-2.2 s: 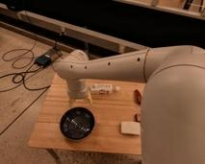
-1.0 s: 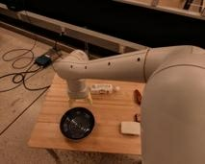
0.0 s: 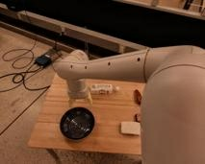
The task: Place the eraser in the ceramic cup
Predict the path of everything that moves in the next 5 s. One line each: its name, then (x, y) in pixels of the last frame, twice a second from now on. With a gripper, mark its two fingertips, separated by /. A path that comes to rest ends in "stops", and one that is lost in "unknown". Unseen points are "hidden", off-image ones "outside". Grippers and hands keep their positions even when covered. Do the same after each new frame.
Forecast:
robot's right gripper: (72, 107)/(92, 105) (72, 107)/(92, 105) (72, 107)/(92, 105) (81, 104)/(100, 103) (99, 101)/(117, 100) (109, 103)/(127, 101) (119, 104)/(138, 103) (126, 107)/(145, 108) (131, 112)/(149, 115) (135, 118)/(153, 123) (137, 123)/(156, 129)

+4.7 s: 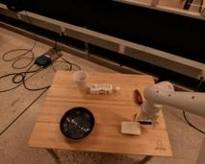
robot's right gripper: (136, 120)/(154, 125) (137, 123)/(156, 128) (137, 123)/(156, 129) (137, 123)/(156, 129) (139, 122)/(157, 126) (143, 121)/(161, 125) (148, 120)/(166, 124) (151, 122)/(170, 126) (153, 125)/(172, 129) (154, 124)/(173, 128) (152, 118)/(170, 122)

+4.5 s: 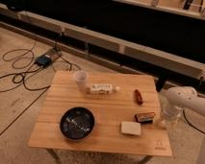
black and orange eraser: (145, 118) (144, 116) (143, 115) (141, 113) (141, 113) (141, 113) (141, 113) (141, 113) (139, 112) (142, 109) (137, 105)
robot's right gripper: (154, 124)/(173, 128) (152, 118)/(170, 122) (146, 112)/(163, 114) (144, 110)/(161, 112) (140, 112)/(157, 113) (135, 115)/(152, 115) (132, 115)/(148, 114) (132, 114)/(146, 112) (137, 112)/(140, 112) (141, 109)/(142, 109) (137, 104)/(138, 103)

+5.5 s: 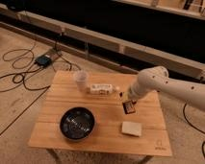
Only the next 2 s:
black and orange eraser: (127, 102) (119, 98) (110, 94) stops
robot's right gripper: (128, 101)/(129, 101) (116, 97)/(117, 97) (110, 92)/(111, 92) (108, 91)/(109, 91) (108, 91)/(109, 91)

